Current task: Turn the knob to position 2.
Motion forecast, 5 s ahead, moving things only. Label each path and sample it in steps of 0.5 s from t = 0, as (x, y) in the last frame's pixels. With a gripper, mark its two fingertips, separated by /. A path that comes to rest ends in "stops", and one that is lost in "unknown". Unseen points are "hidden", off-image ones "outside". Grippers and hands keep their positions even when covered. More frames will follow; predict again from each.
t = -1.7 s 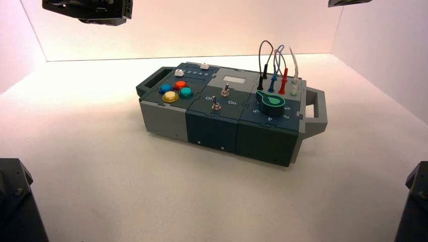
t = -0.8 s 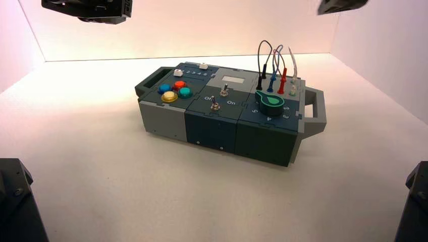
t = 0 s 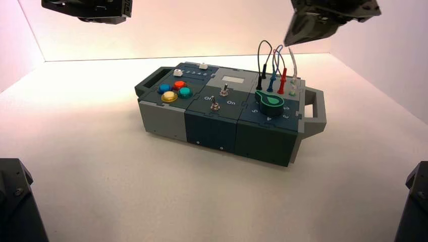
robot's right gripper: (296, 40)/(296, 40) (287, 50)/(287, 50) (290, 63)/(290, 63) (274, 73)/(274, 73) (260, 86)/(261, 86) (254, 85)/(254, 85) (251, 84)/(251, 84) (256, 84)/(257, 84) (257, 87)/(258, 87) (254, 90)/(255, 90) (251, 91)/(251, 91)

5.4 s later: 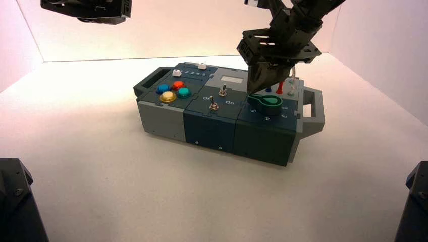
robot's right gripper: (250, 92)/(251, 92) (243, 86)/(244, 86) (245, 82)/(245, 82) (251, 86)/(252, 86) (253, 96)/(253, 96) (245, 102)/(245, 102) (251, 105)/(252, 105) (259, 103)/(259, 103) (261, 108)/(261, 108) (266, 113)/(267, 113) (269, 114)/(270, 114)

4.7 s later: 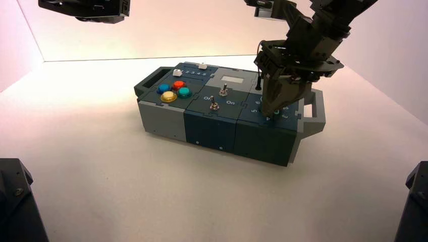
robot's right gripper: (267, 112)/(268, 112) (270, 115)/(270, 115) (278, 116)/(278, 116) (285, 116)/(285, 116) (289, 115)/(289, 115) (294, 113)/(294, 113) (295, 112)/(295, 112) (297, 112)/(298, 112) (299, 91)/(299, 91) (302, 94)/(302, 94) (300, 105)/(300, 105)

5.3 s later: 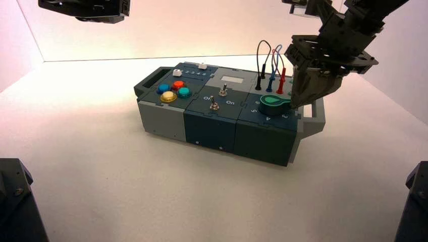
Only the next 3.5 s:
robot's right gripper: (299, 105)/(299, 105) (295, 103)/(295, 103) (295, 101)/(295, 101) (296, 100)/(296, 100) (293, 64)/(293, 64) (313, 39)/(314, 39) (323, 17)/(323, 17) (335, 24)/(335, 24)

